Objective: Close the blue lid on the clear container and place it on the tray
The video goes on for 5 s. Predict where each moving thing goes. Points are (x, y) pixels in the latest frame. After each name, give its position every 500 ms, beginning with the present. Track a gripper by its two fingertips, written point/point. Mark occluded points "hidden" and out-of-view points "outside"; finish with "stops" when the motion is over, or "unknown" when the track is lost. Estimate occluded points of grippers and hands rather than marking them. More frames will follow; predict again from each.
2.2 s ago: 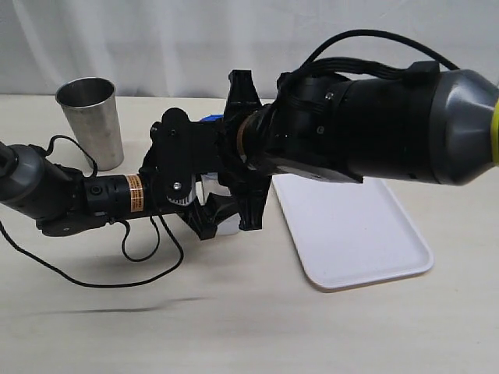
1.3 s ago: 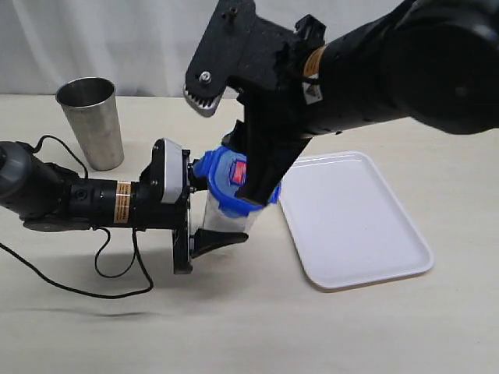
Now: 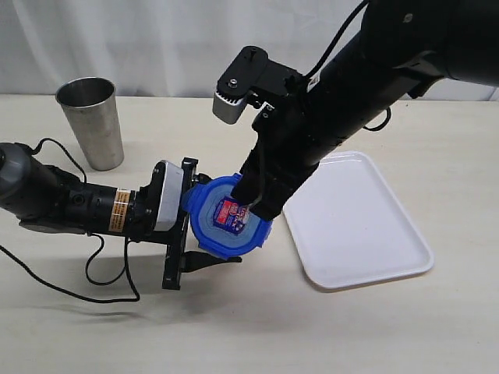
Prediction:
clear plastic container: (221, 226) (222, 220) (224, 215) (226, 209) (228, 200) (228, 200) (227, 199) (227, 199) (226, 197) (229, 197) (232, 199)
blue snap-lock lid: (229, 217) (239, 208) (248, 198) (258, 189) (260, 172) (260, 172) (257, 172) (259, 172) (258, 169) (254, 166) (249, 164)
robot's left gripper: (248, 204)/(244, 258) (249, 205)/(243, 259) (247, 207)/(240, 263) (239, 192)/(244, 241) (238, 183)/(246, 230) (236, 182)/(245, 228) (234, 184)/(243, 230) (232, 183)/(242, 227) (232, 186)/(241, 231) (239, 182)/(248, 227) (242, 178)/(251, 224)
robot's right gripper: (231, 210)/(240, 188) (232, 214)/(239, 196) (226, 232)/(235, 217) (271, 194)/(280, 178) (250, 110)/(272, 100) (217, 126)/(249, 127) (207, 158)/(239, 155) (206, 170)/(237, 162) (221, 177)/(249, 166) (208, 88)/(229, 79) (296, 48)/(301, 46)

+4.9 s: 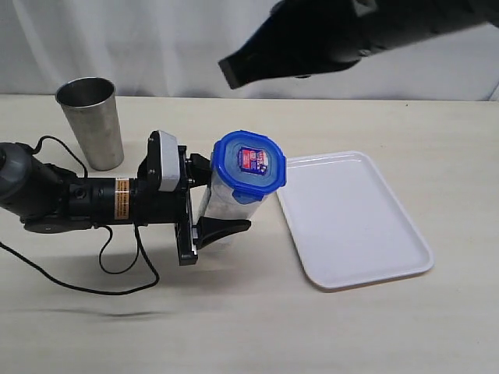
robot's right gripper: (272, 44)/(279, 41) (411, 62)/(415, 60) outside outside outside outside outside outside outside outside outside

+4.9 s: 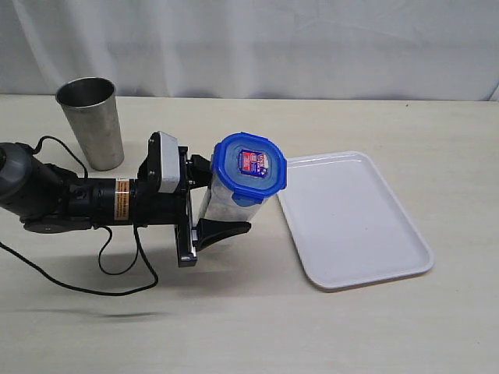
clear plastic container: (232, 200) (238, 191) (248, 175) (290, 144) (263, 129) (292, 136) (322, 144) (317, 141) (341, 158) (369, 179) (375, 168)
blue snap-lock lid: (249, 165) (257, 156) (270, 140) (331, 139) (306, 153) (340, 162) (373, 172) (355, 183) (392, 185) (416, 175) (408, 143)
robot's left gripper: (243, 180)/(251, 227) (242, 180)/(251, 226) (250, 157)/(268, 198) (284, 130)/(291, 175) (272, 109)/(248, 147) (296, 96)/(261, 129) (333, 122)/(308, 164) (327, 115)/(286, 143) (354, 138)/(328, 181) (371, 149)/(386, 198) (384, 143)/(414, 177)

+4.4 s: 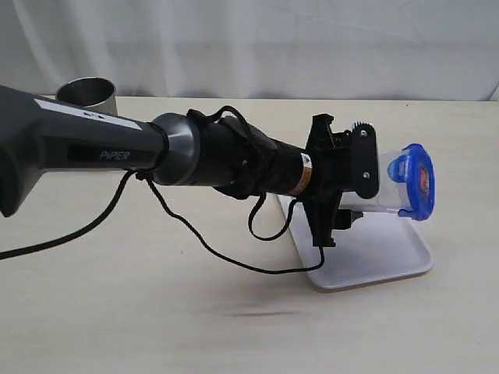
clear plastic container: (368, 181) (374, 170) (380, 159) (380, 160) (377, 170) (374, 180) (366, 186) (365, 188) (359, 188) (353, 185) (353, 185)
blue snap-lock lid: (418, 182) (409, 149) (401, 117) (395, 112) (392, 124) (388, 137) (379, 145) (379, 145) (371, 142) (366, 139) (366, 139)
robot's left gripper: (360, 163)/(362, 214) (386, 134)/(417, 168) (382, 143)/(412, 176) (373, 169)/(401, 201) (373, 168)/(401, 200) (371, 169)/(399, 201) (369, 163)/(403, 200) (362, 165)/(388, 205) (344, 174)/(364, 214) (325, 182)/(331, 206) (288, 147)/(288, 147)

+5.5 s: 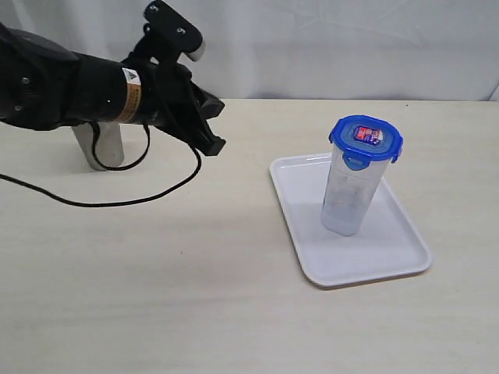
robot's left gripper: (221, 108)/(221, 108) (154, 84)/(154, 84) (63, 63)/(63, 63) outside outside outside outside outside outside outside outside

